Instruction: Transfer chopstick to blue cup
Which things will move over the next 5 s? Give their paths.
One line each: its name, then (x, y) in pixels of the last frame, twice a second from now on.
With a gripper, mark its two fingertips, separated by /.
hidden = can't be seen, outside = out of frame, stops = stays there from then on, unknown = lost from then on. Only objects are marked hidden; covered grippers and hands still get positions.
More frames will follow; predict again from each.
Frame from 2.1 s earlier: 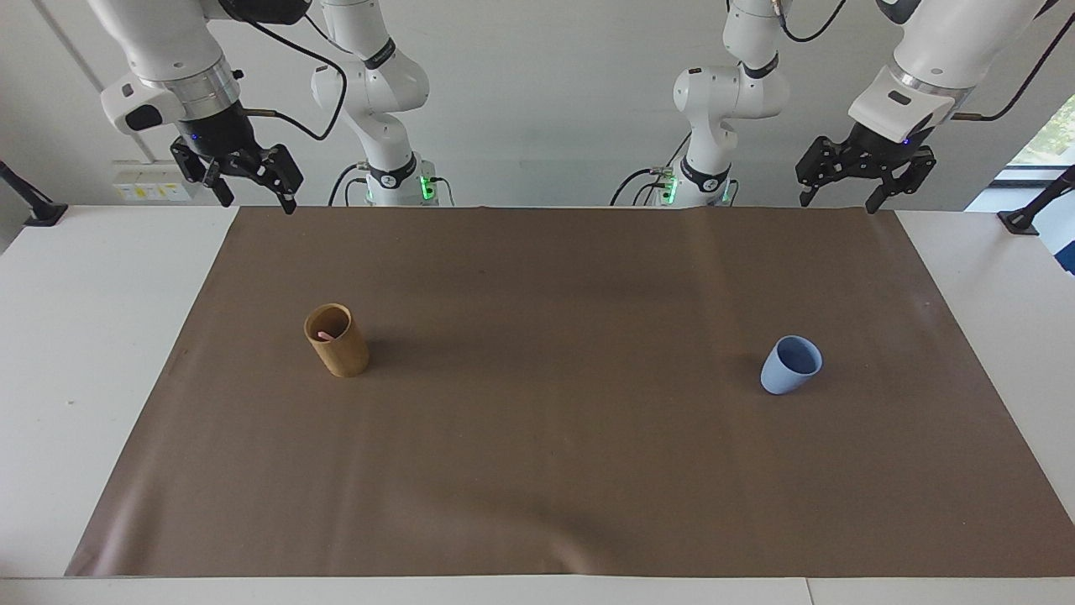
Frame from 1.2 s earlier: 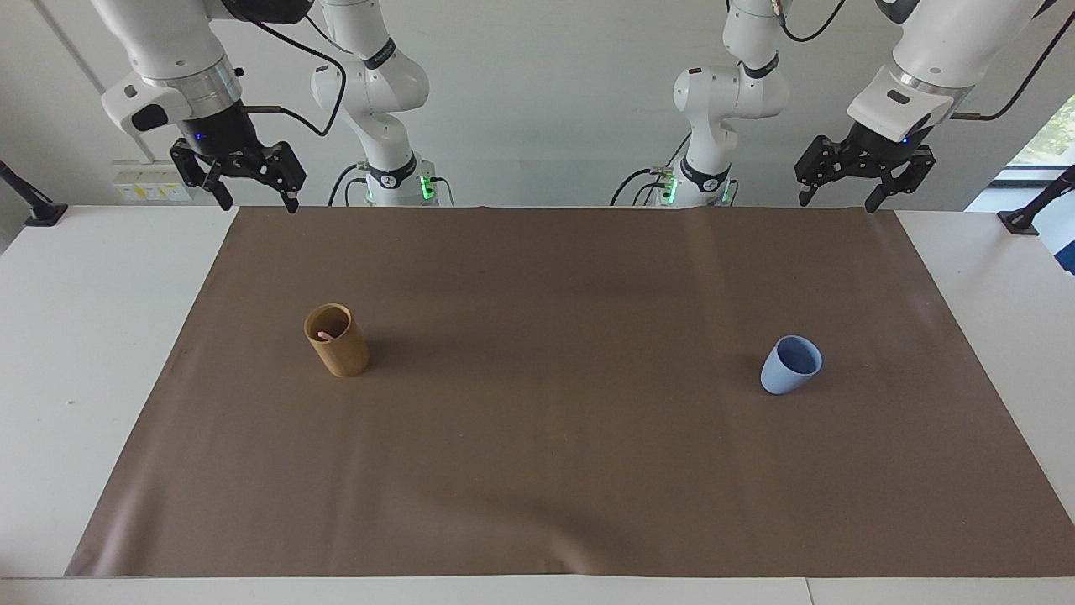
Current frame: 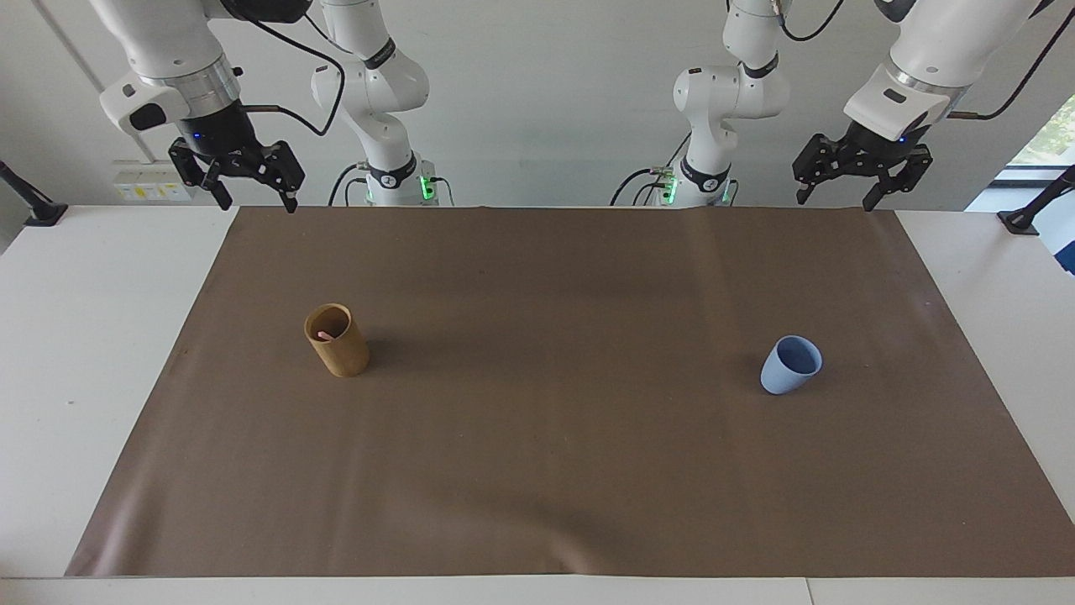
robot's left gripper: (806, 200)/(868, 205) (804, 199)/(866, 205) (804, 199)/(866, 205) (804, 199)/(866, 205) (806, 199)/(868, 205) (811, 208)/(875, 213) (816, 249)/(876, 253) (810, 312)/(866, 315) (809, 354)/(860, 357) (796, 371)/(843, 373) (801, 374)/(818, 375)

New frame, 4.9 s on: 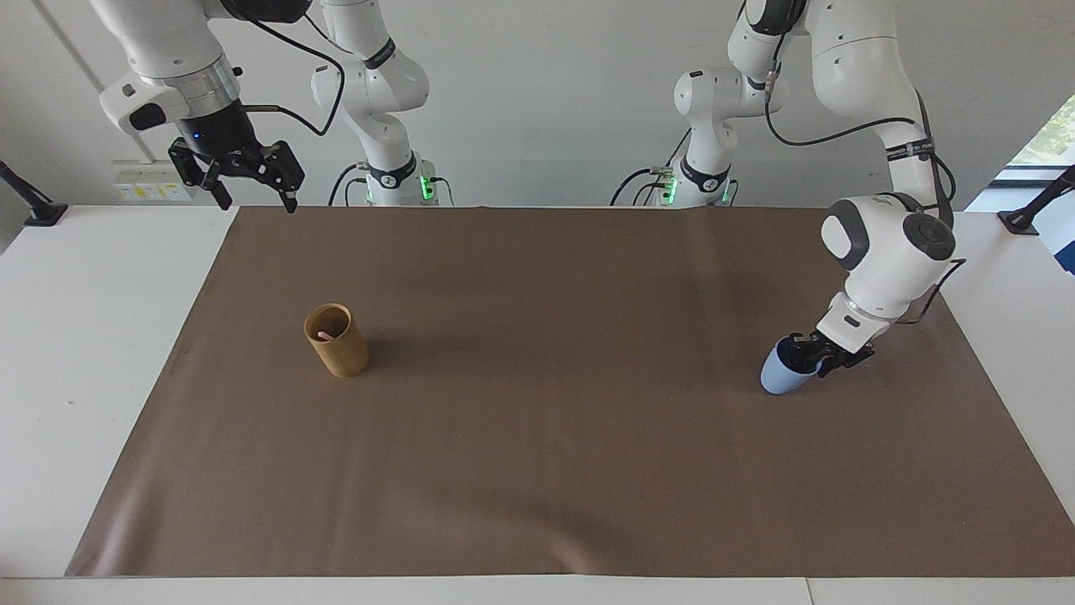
blue cup: (789, 365) (778, 360) (723, 356) (607, 328) (581, 324) stops
robot's left gripper: (798, 373)/(824, 375) (791, 371)/(793, 371) (679, 355)/(681, 355) (608, 332)/(610, 331) (594, 330)/(603, 330) (600, 325)/(647, 326) (735, 269)/(790, 274) (796, 224)/(857, 229) (813, 214)/(874, 218) stops
robot's right gripper: (229, 206)/(291, 208) (229, 206)/(291, 208) (229, 206)/(291, 208) (229, 206)/(291, 208) (229, 206)/(291, 208) (229, 206)/(291, 208) (229, 206)/(290, 208) (241, 274)/(305, 262) (283, 326)/(340, 309) (293, 348)/(346, 328) (315, 352)/(342, 341)

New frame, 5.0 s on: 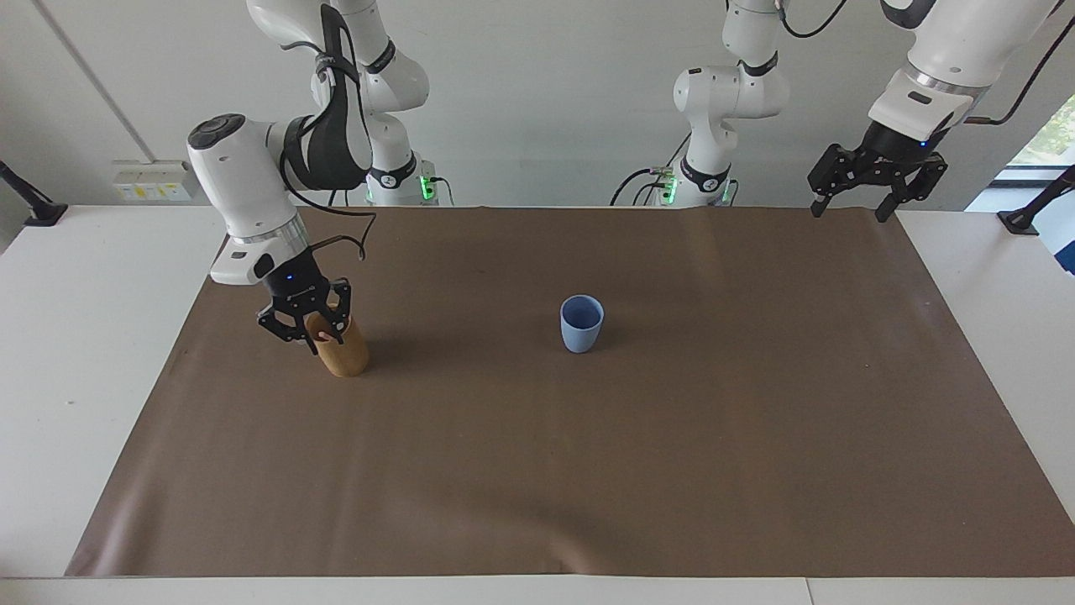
pink chopstick: (333, 341) (333, 341) (331, 338) (326, 311) (351, 273) (445, 259) (549, 260) (589, 278) (585, 291) (585, 307) (594, 325)
robot's right gripper: (316, 352)/(340, 342) (324, 349)/(330, 347) (321, 349)/(326, 347) (310, 309)/(316, 307) (349, 273)/(355, 271) (478, 248)/(484, 246) (553, 257)/(559, 255) (596, 278)/(602, 276) (594, 291)/(600, 290) (590, 308)/(596, 306) (595, 308)/(611, 302)

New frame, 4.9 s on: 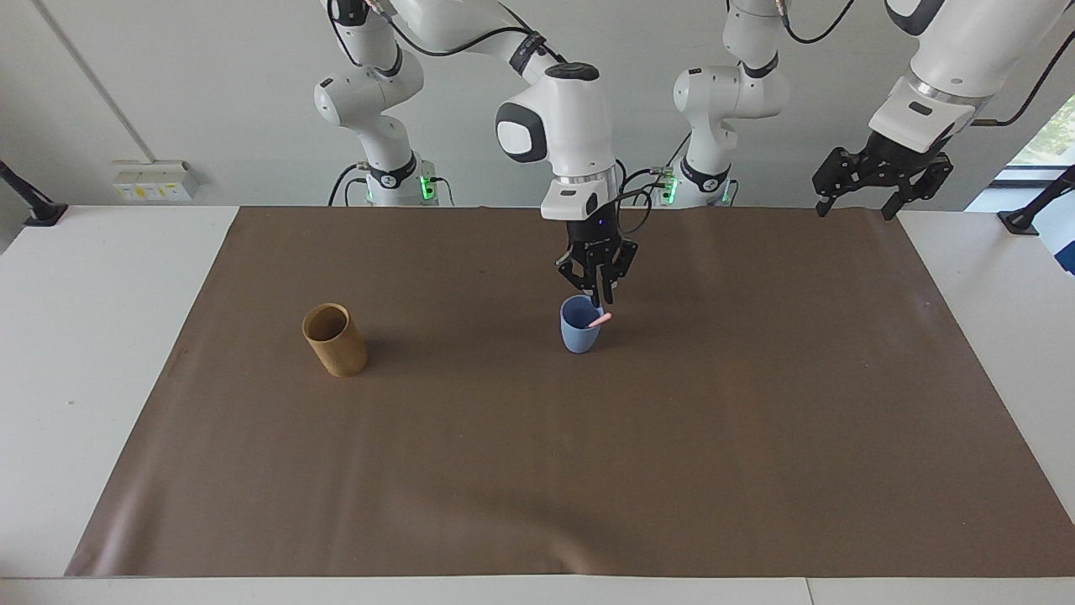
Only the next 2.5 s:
robot's right gripper: (599, 306)/(608, 303) (552, 311)/(604, 298) (445, 296)/(507, 294) (346, 251)/(409, 256) (278, 224)/(339, 232) (262, 206)/(319, 213)

